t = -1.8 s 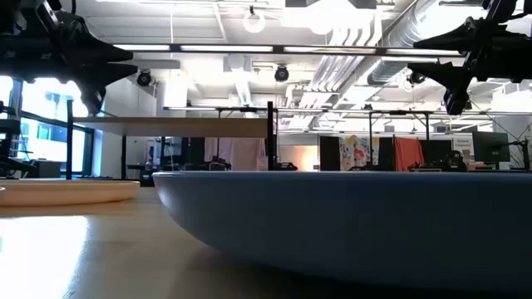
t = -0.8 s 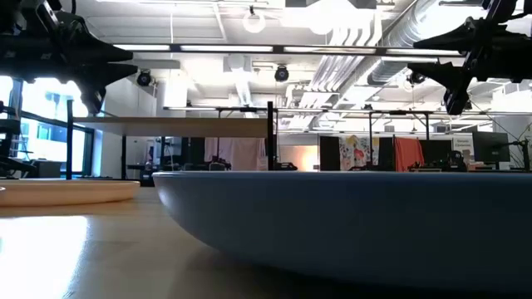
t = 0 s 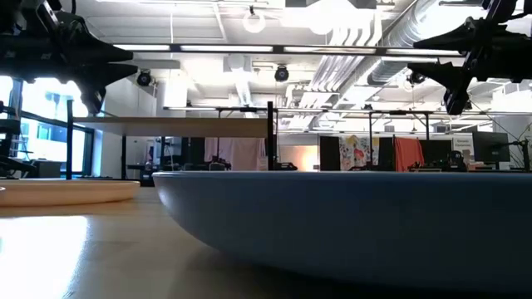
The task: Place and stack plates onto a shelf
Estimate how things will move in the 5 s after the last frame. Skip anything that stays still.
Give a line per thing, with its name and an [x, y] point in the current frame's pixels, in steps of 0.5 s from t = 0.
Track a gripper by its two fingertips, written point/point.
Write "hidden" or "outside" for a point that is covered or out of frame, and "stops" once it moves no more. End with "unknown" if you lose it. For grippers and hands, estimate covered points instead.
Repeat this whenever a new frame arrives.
robot's left gripper: [137, 68]/[133, 57] [138, 68]/[134, 58] [140, 64]/[138, 53] [139, 59]/[139, 48] [127, 15]/[125, 4] outside outside outside [166, 22]/[169, 15] [176, 40]/[180, 35] [184, 45]/[186, 39]
robot's right gripper: [412, 46]/[407, 64] [412, 46]/[407, 64] [412, 47]/[407, 65] [411, 48]/[406, 65] [413, 33]/[409, 50] outside outside [398, 6]/[401, 12] [391, 62]/[397, 65] [380, 109]/[389, 111] [382, 150]/[393, 146]

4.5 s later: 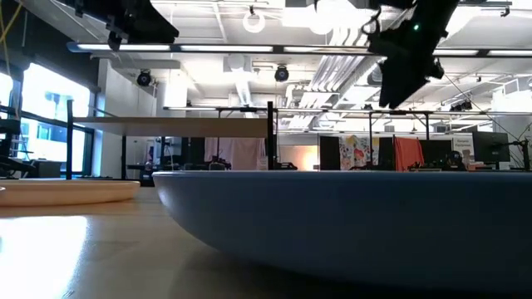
dark green plate: hidden hidden hidden hidden hidden hidden hidden [418, 159] [393, 120] [361, 89] [328, 58]
robot's left gripper: [176, 40]/[180, 35] [184, 45]/[186, 39] stops
robot's right gripper: [380, 109]/[389, 111] [382, 150]/[393, 146] [392, 176]/[400, 170] [401, 191]/[408, 182] [404, 192]/[409, 185] [413, 190]/[413, 190] [433, 184]/[433, 184] [414, 154]/[414, 154] [367, 97]/[367, 97] [337, 56]/[337, 56] [329, 46]/[329, 46]

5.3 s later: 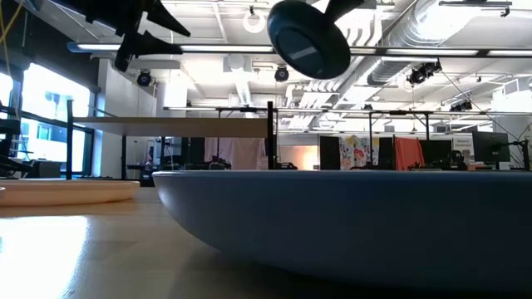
dark green plate: [308, 39] [299, 32] [289, 25] [283, 54] [275, 70] [270, 75] [267, 74] [265, 71] [263, 70] stops
robot's left gripper: [185, 50]/[191, 35] [193, 35]/[197, 20] [198, 34]/[204, 22] [208, 58]/[215, 46] [211, 81]/[220, 71] [215, 89]/[224, 78] [223, 86]/[227, 79] [224, 84]/[225, 83] stops
robot's right gripper: [318, 30]/[318, 30] [303, 17]/[303, 17] [304, 27]/[304, 27] [310, 54]/[310, 54] [310, 75]/[310, 75] [307, 74]/[307, 74] [303, 71]/[303, 71] [299, 69]/[299, 69] [295, 64]/[294, 64] stops

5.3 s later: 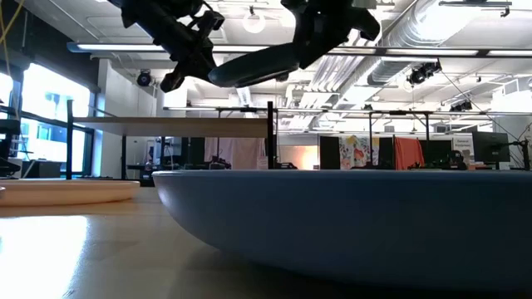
dark green plate: [258, 66] [254, 73] [230, 81] [222, 97] [226, 111] stops
robot's left gripper: [224, 85]/[224, 85] [216, 91]/[217, 91] [191, 86]/[191, 86] [186, 103]/[186, 103] [191, 114]/[192, 114] [189, 116]/[189, 116] [186, 117]/[189, 116] [185, 105]/[190, 103] [192, 61]/[196, 57] [201, 38]/[203, 32] [207, 41]/[209, 34]
robot's right gripper: [301, 68]/[293, 64] [313, 50]/[305, 45] [321, 50]/[313, 46] [322, 50]/[314, 46] [322, 50]/[314, 46] [322, 50]/[314, 46] [322, 50]/[314, 46] [322, 50]/[314, 46] [335, 70]/[332, 73] [338, 119]/[339, 122] [341, 144]/[347, 148]

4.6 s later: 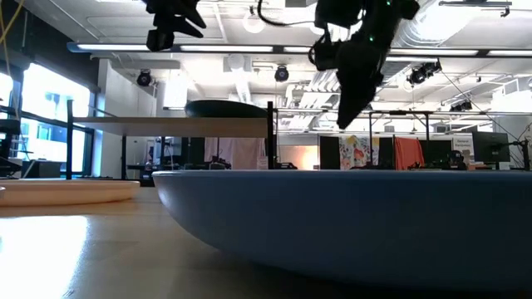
purple plate: hidden hidden hidden hidden hidden hidden [284, 154] [270, 121] [273, 107] [275, 92] [269, 89]
robot's left gripper: [202, 37]/[205, 30] [208, 43]/[210, 35] [210, 48]/[213, 41] [210, 48]/[212, 41] [210, 48]/[212, 41] [210, 48]/[212, 41] [210, 49]/[212, 42] [196, 64]/[199, 59] [197, 71]/[200, 66] [200, 95]/[205, 88] [214, 86]/[220, 78]
robot's right gripper: [339, 126]/[341, 129] [343, 150]/[350, 154] [345, 161]/[353, 166] [350, 189]/[359, 192] [353, 194]/[356, 195] [347, 185]/[347, 185] [329, 160]/[329, 160] [302, 100]/[302, 100] [301, 76]/[301, 76] [309, 80]/[309, 80] [310, 83]/[310, 83]

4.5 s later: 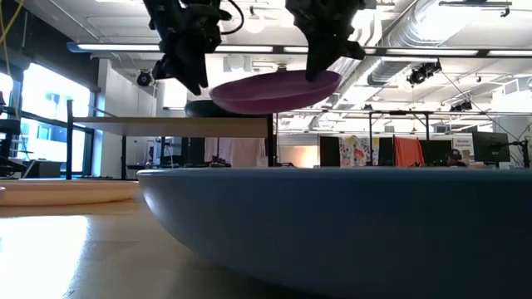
purple plate: [275, 92] [269, 89] [264, 86] [259, 83] [256, 78] [250, 77] [240, 73] [230, 59] [225, 68] [226, 90] [226, 98]
robot's left gripper: [200, 95]/[205, 88] [214, 86]/[220, 78] [215, 85]/[221, 77] [218, 82]/[219, 81] [219, 82]/[219, 81] [216, 86]/[216, 86] [202, 81]/[202, 81] [191, 70]/[191, 70] [189, 71]/[190, 71] [191, 95]/[191, 95] [191, 100]/[192, 100]
robot's right gripper: [309, 80]/[309, 80] [310, 83]/[310, 83] [296, 76]/[296, 76] [296, 76]/[296, 76] [293, 72]/[295, 75] [294, 56]/[301, 62] [303, 39]/[309, 44] [308, 47]/[314, 51] [309, 48]/[315, 52] [313, 49]/[318, 53] [314, 50]/[318, 53]

